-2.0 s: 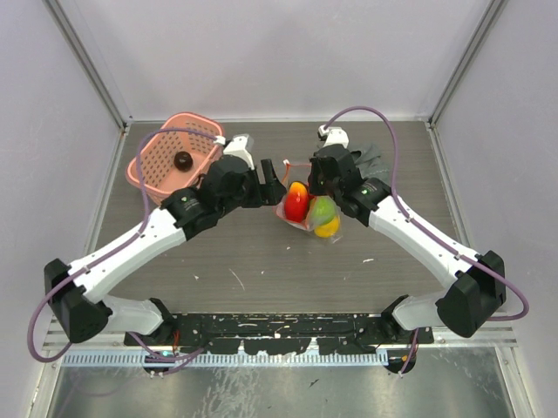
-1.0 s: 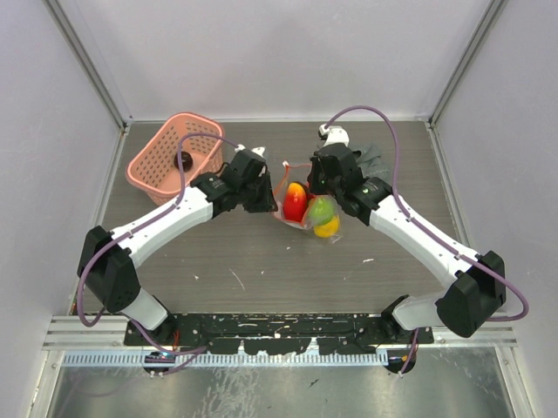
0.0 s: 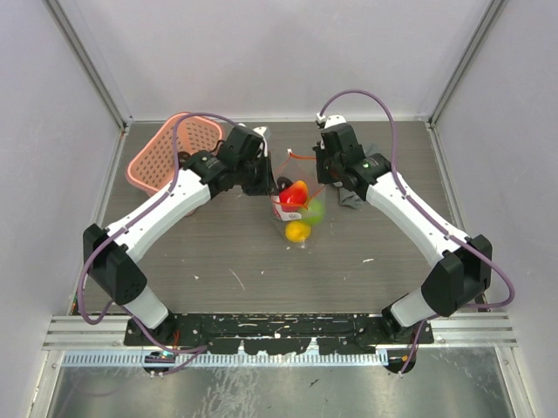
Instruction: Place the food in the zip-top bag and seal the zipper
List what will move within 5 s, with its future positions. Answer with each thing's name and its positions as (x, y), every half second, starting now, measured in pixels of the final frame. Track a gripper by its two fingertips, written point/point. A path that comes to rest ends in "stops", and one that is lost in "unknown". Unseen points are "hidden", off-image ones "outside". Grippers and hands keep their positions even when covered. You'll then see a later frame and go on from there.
clear zip-top bag with red zipper: (298, 197) (299, 194) (310, 194) (314, 193) stops
red-yellow mango: (293, 195) (292, 192) (302, 192) (306, 192) stops
light green fruit: (312, 212) (313, 207) (326, 201) (330, 200) stops
yellow lemon: (298, 231) (302, 226) (320, 222) (326, 221) stops
dark avocado: (285, 185) (286, 183) (294, 183) (298, 183) stops
robot's left gripper: (277, 193)/(278, 193) (273, 188)/(274, 188) (255, 177)/(269, 175) (199, 163)/(222, 158) (170, 179)/(196, 173) (166, 174)/(193, 167) (153, 170)/(183, 162) (160, 190)/(189, 184) (165, 206)/(192, 200) (173, 212)/(193, 206) (166, 194)/(187, 188)

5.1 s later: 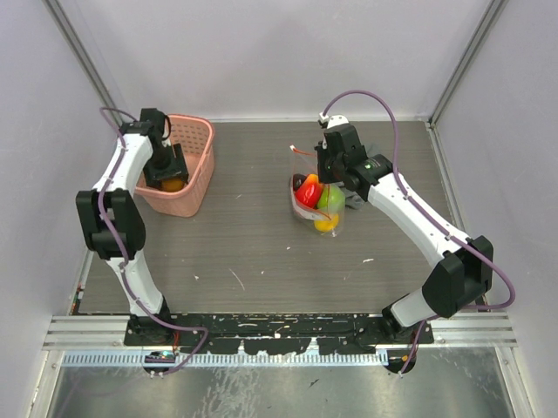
orange-brown fruit: (172, 183) (168, 171) hidden (278, 168) (284, 175) (293, 188) (298, 198) (296, 208) stops
robot's left gripper: (163, 189)/(185, 182) (159, 171)/(181, 163) (200, 159)/(222, 157) (267, 160)/(286, 170) (294, 183)/(311, 196) (296, 189)/(317, 206) (274, 173)/(300, 190) (197, 150)/(230, 157) (163, 154)/(191, 160) (162, 156)/(185, 160) (167, 159)/(188, 165)

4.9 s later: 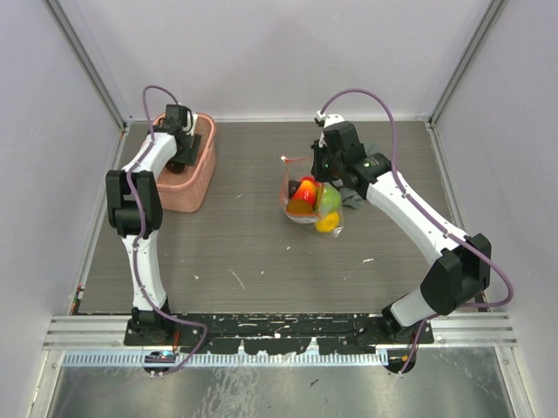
glossy dark plum: (176, 165) (181, 161) (184, 160) (195, 153) (230, 160) (278, 175) (296, 188) hidden hidden hidden hidden
orange-brown fruit: (300, 207) (300, 207) (300, 207) (296, 210) (293, 211) (292, 212) (292, 212) (288, 208) stops
robot's left gripper: (166, 158)/(187, 163) (170, 161)/(188, 166) (174, 162)/(192, 165) (171, 155)/(191, 154) (206, 155)/(226, 157) (265, 177)/(281, 184) (289, 187)/(304, 196) (287, 180)/(304, 190) (283, 178)/(305, 187) (277, 177)/(303, 187) (258, 182)/(286, 190)
robot's right gripper: (314, 172)/(314, 172) (314, 171)/(314, 171) (314, 171)/(314, 171) (312, 172)/(312, 172) (309, 173)/(310, 173) (307, 173)/(308, 173) (307, 173)/(308, 173) (307, 173)/(308, 173) (306, 175)/(307, 175) stops

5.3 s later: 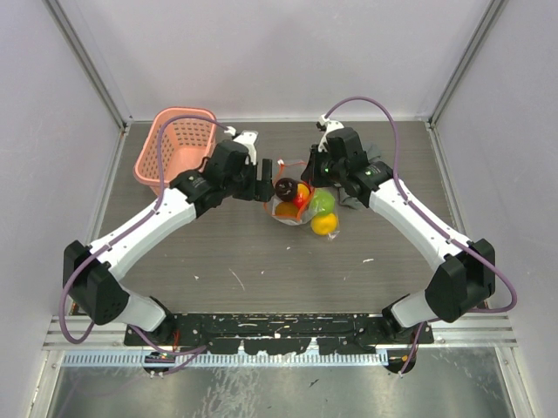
clear zip-top bag with red zipper: (303, 199) (300, 197) (296, 196) (291, 198) (284, 199) (284, 199) (284, 199) (284, 199) (284, 199) (288, 199) (292, 199)
red-yellow mango: (299, 196) (298, 195) (296, 194) (290, 196) (282, 199) (281, 198) (281, 198) (281, 197) (282, 197) (286, 194) (291, 191)
light green fruit: (322, 202) (318, 205) (313, 208) (306, 210) (297, 212) (298, 214) (298, 215) (298, 216) (297, 216) hidden hidden
yellow lemon: (323, 224) (315, 226) (305, 229) (295, 232) (284, 235) (284, 235) (284, 234) (284, 234) (284, 234) (298, 229) (312, 224)
robot's left gripper: (249, 187)/(273, 191) (264, 202)/(272, 203) (271, 191)/(271, 191) (270, 188)/(271, 188) (270, 189)/(271, 189) (273, 183)/(273, 182) (272, 184)/(273, 183) (272, 184)/(273, 184) (272, 183)/(272, 183) (249, 173)/(260, 168) (237, 168)/(255, 169)
robot's right gripper: (303, 177)/(304, 177) (303, 177)/(304, 177) (307, 177)/(307, 177) (309, 173)/(310, 173) (302, 172)/(317, 169) (277, 204)/(298, 194) (287, 208)/(309, 199) (290, 214)/(314, 208) (297, 206)/(304, 203) (307, 198)/(307, 198) (323, 195)/(323, 194)

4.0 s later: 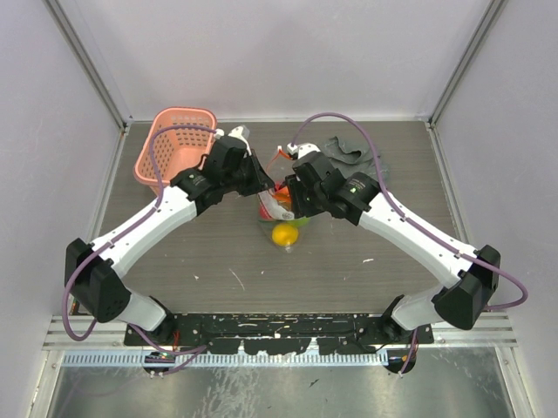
clear zip-top bag with red zipper: (284, 199) (288, 199) (292, 199) (295, 198) (297, 197) (297, 196) (295, 197) (295, 199) (296, 202) stops
orange-brown fruit: (282, 200) hidden hidden hidden hidden hidden (299, 199) (302, 202) (302, 203) (306, 204) (309, 207)
red-yellow mango: (282, 197) (286, 194) (291, 191) (294, 189) (297, 187) (295, 187) (291, 189) (289, 192) (290, 193) (290, 195) (290, 199)
light green fruit: (297, 216) hidden hidden hidden hidden hidden (309, 192) (308, 192) (308, 194) stops
yellow lemon: (284, 234) (298, 229) (312, 224) (318, 222) (318, 221) (316, 221) stops
robot's left gripper: (272, 183)/(272, 183) (257, 176)/(265, 172) (234, 166)/(252, 165) (253, 171)/(264, 178) (264, 172)/(268, 178) (266, 171)/(266, 172) (260, 173)/(261, 173) (261, 179)/(262, 179) (260, 181)/(260, 181) (258, 182)/(260, 183) (254, 179)/(262, 188)
robot's right gripper: (294, 208)/(306, 204) (304, 199)/(305, 199) (321, 194)/(321, 193) (323, 195)/(323, 195) (329, 195)/(329, 194) (331, 197)/(332, 196) (315, 197)/(327, 182) (280, 185)/(293, 167) (260, 185)/(270, 168) (268, 178)/(268, 178) (270, 182)/(270, 182)

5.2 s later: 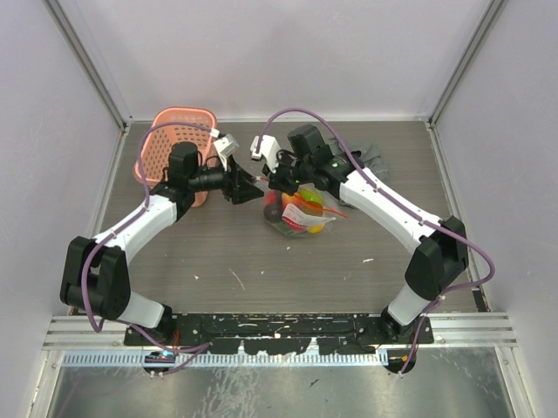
robot's left gripper: (257, 181)/(263, 192) (258, 187)/(264, 199) (262, 185)/(268, 198) (263, 184)/(269, 197) (269, 192)/(270, 193) (268, 193)/(268, 193) (266, 195)/(266, 196) (265, 197)/(265, 197) (265, 197)/(265, 198) (264, 197)/(264, 197) (260, 193)/(263, 198)
robot's right gripper: (270, 186)/(270, 185) (267, 191)/(267, 190) (268, 193)/(268, 193) (271, 196)/(271, 195) (272, 195)/(272, 194) (269, 189)/(273, 178) (261, 187)/(265, 175) (257, 190)/(260, 179) (256, 190)/(258, 181) (256, 187)/(257, 184) (262, 189)/(263, 186)

